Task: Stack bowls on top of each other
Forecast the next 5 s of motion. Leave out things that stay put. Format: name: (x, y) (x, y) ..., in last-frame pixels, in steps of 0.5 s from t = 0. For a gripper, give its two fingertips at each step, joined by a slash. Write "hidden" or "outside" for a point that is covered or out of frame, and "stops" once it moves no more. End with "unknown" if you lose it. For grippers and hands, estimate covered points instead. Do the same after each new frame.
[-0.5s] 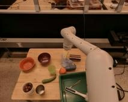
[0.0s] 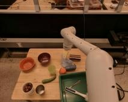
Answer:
robot's right gripper: (64, 58)/(69, 50) (64, 58)/(69, 50) (64, 58)/(69, 50) (64, 58)/(69, 50) (65, 58)/(69, 50) (63, 60)/(63, 51) (61, 61)/(59, 52) (60, 61)/(57, 52) (56, 60)/(48, 52) (56, 60)/(47, 53) (53, 60)/(41, 56)

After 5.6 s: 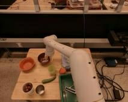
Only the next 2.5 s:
dark purple bowl: (44, 59) (41, 58) (33, 53) (28, 53) (26, 58) (25, 62)
robot's right gripper: (51, 61)/(45, 60) (47, 58)/(47, 58) (38, 54)/(37, 53) (34, 55)/(33, 55) (30, 58)/(29, 58) (34, 62)/(26, 61)

